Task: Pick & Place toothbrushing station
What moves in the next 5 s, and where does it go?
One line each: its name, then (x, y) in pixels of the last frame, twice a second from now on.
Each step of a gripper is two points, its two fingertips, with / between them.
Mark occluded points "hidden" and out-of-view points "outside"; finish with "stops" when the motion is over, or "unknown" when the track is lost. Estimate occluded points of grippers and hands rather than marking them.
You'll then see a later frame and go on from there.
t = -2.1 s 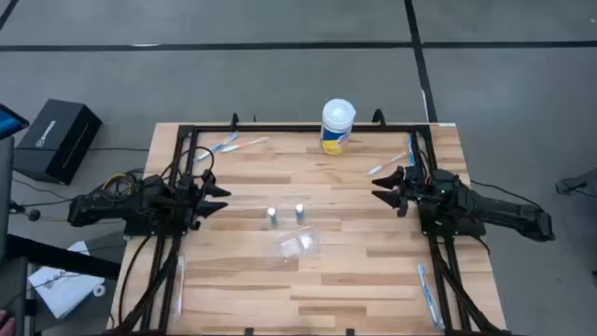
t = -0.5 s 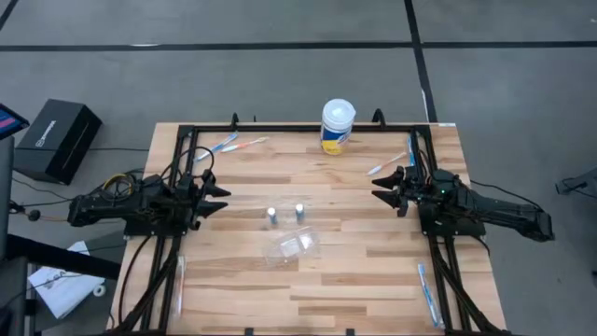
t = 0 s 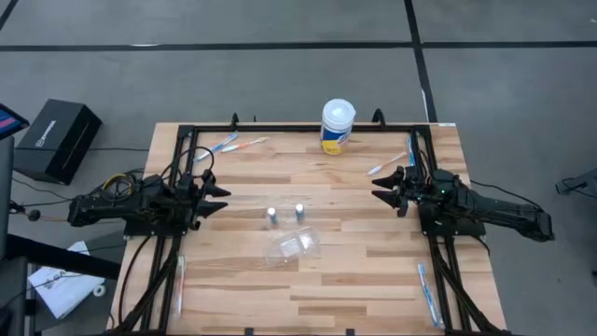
robot's left gripper: (231, 195)/(229, 204) (226, 188)/(224, 198) (223, 186)/(218, 194) (222, 181)/(219, 189) (248, 162)/(248, 171) (267, 189)/(269, 199) (270, 202)/(271, 211) stops
robot's right gripper: (371, 191)/(372, 182) (372, 187)/(373, 178) (387, 161)/(387, 154) (391, 152)/(390, 148) (386, 139)/(387, 133) (378, 144)/(382, 135) (384, 143)/(388, 133) stops

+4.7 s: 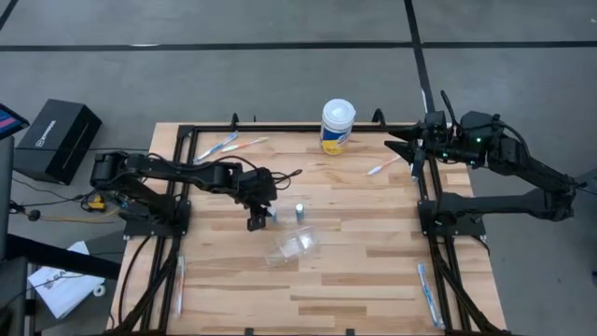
small blue mouthwash bottle: (272, 216) (272, 216) (272, 216) (272, 216) (272, 216) (279, 198) (282, 227) (284, 239) stops
robot's left gripper: (270, 207)/(271, 216) (270, 206)/(271, 214) (272, 209)/(273, 217) (273, 207)/(274, 215) (273, 207)/(274, 212) (278, 192)/(279, 196) (284, 221)/(284, 226) (287, 236)/(286, 241) (291, 232)/(290, 237) (287, 234)/(287, 239) (283, 235)/(283, 240)

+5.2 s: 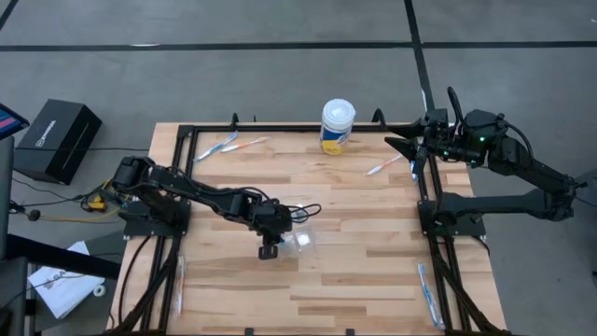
robot's left gripper: (283, 235)/(282, 240) (284, 235)/(283, 240) (286, 236)/(285, 245) (295, 229)/(294, 241) (279, 155)/(283, 166) (268, 147)/(273, 158) (223, 133)/(230, 142) (197, 138)/(204, 145) stops
robot's right gripper: (384, 138)/(388, 129) (384, 138)/(388, 129) (384, 140)/(387, 130) (384, 138)/(387, 128) (357, 153)/(358, 143) (312, 192)/(310, 180) (300, 196)/(298, 184) (293, 196)/(292, 184) (292, 206)/(291, 195) (293, 204)/(292, 194) (301, 205)/(300, 196)

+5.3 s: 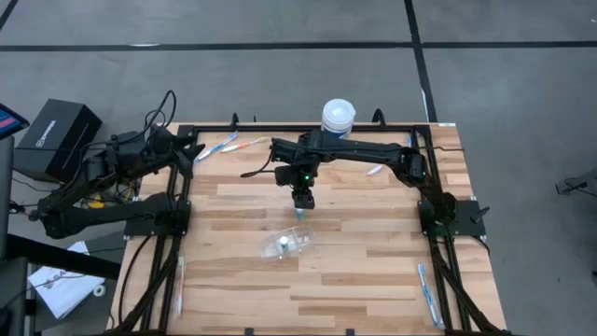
robot's right gripper: (296, 203)/(295, 194) (295, 197)/(294, 188) (296, 160)/(297, 151) (308, 190)/(309, 180) (306, 197)/(305, 187) (301, 204)/(301, 194) (297, 205)/(297, 196) (298, 208)/(298, 199) (299, 209)/(299, 201) (298, 209)/(297, 200) (304, 214)/(304, 205)

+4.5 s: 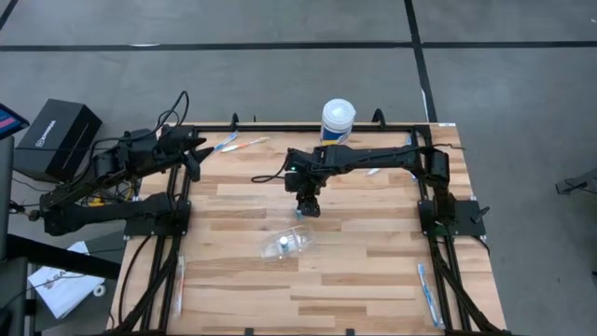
small blue mouthwash bottle: (299, 213) (299, 214) (273, 232) (267, 236) (267, 236) (267, 236) (267, 236) (267, 236) (267, 236) (270, 236) (270, 220)
robot's left gripper: (208, 140)/(214, 148) (208, 141)/(215, 149) (211, 141)/(218, 150) (228, 167)/(233, 175) (243, 207)/(248, 215) (247, 231)/(253, 238) (251, 235)/(258, 243) (252, 241)/(258, 249) (257, 243)/(260, 247) (259, 242)/(261, 245) (261, 226)/(262, 228)
robot's right gripper: (298, 209)/(297, 200) (304, 214)/(304, 205) (300, 213)/(300, 205) (277, 189)/(278, 180) (284, 148)/(284, 138) (303, 131)/(303, 121) (306, 138)/(305, 128) (306, 139)/(305, 128) (305, 136)/(304, 126) stops

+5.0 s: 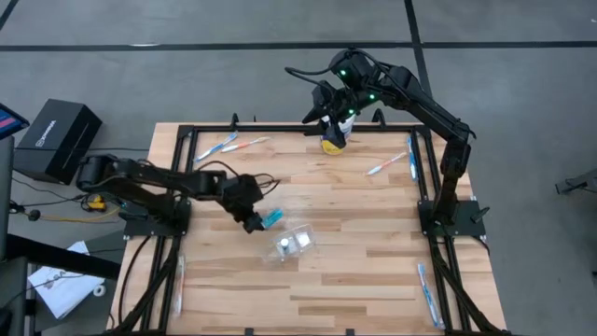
small blue mouthwash bottle: (270, 220) (271, 195) (272, 171) (271, 172) (274, 175) (274, 178) (279, 182) (280, 181) (280, 166) (263, 142) (256, 131)
robot's left gripper: (261, 226)/(262, 228) (259, 210)/(260, 210) (265, 185)/(264, 184) (263, 186)/(263, 185) (268, 185)/(268, 183) (269, 187)/(268, 185) (274, 191)/(274, 189) (276, 188)/(274, 185) (273, 167)/(270, 164) (247, 113)/(243, 115) (239, 104)/(237, 113)
robot's right gripper: (305, 134)/(304, 123) (304, 146)/(302, 134) (302, 154)/(299, 141) (289, 169)/(285, 157) (289, 173)/(285, 162) (285, 178)/(281, 167) (285, 182)/(281, 173) (287, 179)/(285, 175) (284, 170)/(283, 166) (261, 153)/(260, 149) (256, 136)/(255, 133)

